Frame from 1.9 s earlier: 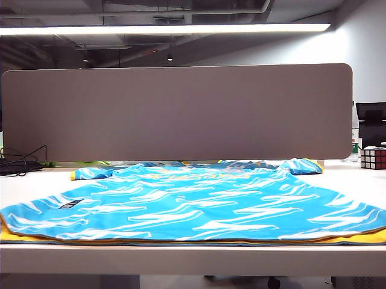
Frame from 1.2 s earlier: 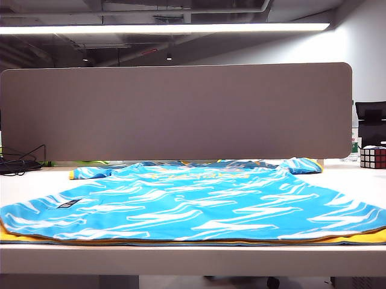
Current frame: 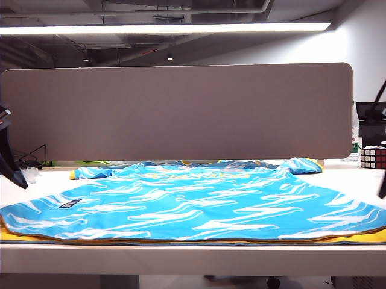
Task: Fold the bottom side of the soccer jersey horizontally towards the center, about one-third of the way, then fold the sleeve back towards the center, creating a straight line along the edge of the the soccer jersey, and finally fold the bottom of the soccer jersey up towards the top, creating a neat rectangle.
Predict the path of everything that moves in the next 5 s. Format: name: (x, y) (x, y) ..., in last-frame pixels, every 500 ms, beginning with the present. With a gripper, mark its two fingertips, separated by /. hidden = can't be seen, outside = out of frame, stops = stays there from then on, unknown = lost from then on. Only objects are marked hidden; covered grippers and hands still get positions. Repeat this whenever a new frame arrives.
blue soccer jersey: (197, 205) (198, 205) (198, 205) (190, 187) (194, 154) (194, 161) (180, 188) (180, 193) stops
robot's left gripper: outside/(24, 189) (44, 226)/(79, 197) (59, 220)/(61, 219) (4, 140)/(8, 138) outside (5, 104)/(8, 102) (69, 144)/(72, 142) (23, 159)/(52, 149) outside/(9, 157) outside/(24, 179) (42, 190)/(45, 188)
robot's right gripper: (384, 197)/outside (346, 198)/(383, 228) (341, 220)/(344, 223) (372, 149)/(375, 152) outside (349, 78)/(351, 81) (286, 138)/(289, 140) (311, 115)/(329, 126) (343, 141)/(372, 158) (328, 170)/(356, 189) (316, 183)/(322, 187)

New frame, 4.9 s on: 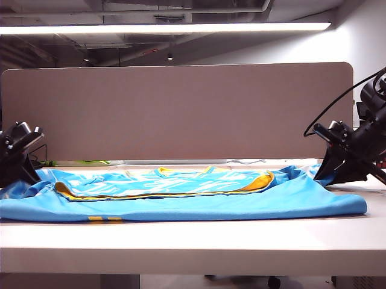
blue soccer jersey: (178, 195) (184, 190) (184, 194) (184, 198) (185, 199) (184, 199) (183, 199) (181, 199) (180, 200) (181, 196) (187, 173)
robot's left gripper: (39, 191)/(43, 188) (53, 161)/(55, 160) (131, 145)/(133, 144) (89, 187)/(102, 184) (22, 134)/(42, 127) outside/(4, 201) outside/(25, 202) (12, 222)/(43, 201) (40, 222)/(44, 219) outside/(2, 214) outside
robot's right gripper: (316, 182)/(323, 187) (311, 158)/(313, 159) (231, 174)/(233, 175) (232, 185)/(250, 193) (303, 102)/(320, 111) (347, 156)/(376, 178) (338, 191)/(367, 217) (304, 189)/(330, 216) (315, 207)/(318, 210) (329, 180)/(332, 182) (360, 131)/(363, 134)

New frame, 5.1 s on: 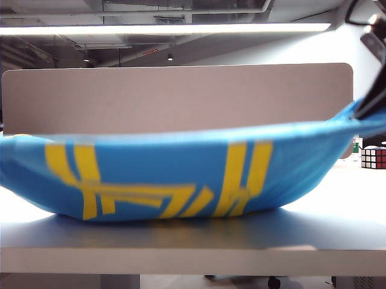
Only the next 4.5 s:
blue soccer jersey: (188, 170) (178, 159) (173, 166) (173, 179) stops
robot's left gripper: outside (59, 104)/(62, 102) (71, 128)/(89, 122) (59, 66)/(71, 60) outside outside outside outside outside outside
robot's right gripper: (357, 121)/(360, 124) (302, 105)/(304, 107) (268, 111)/(288, 126) (280, 61)/(286, 68) (350, 3)/(352, 4) outside outside outside outside outside

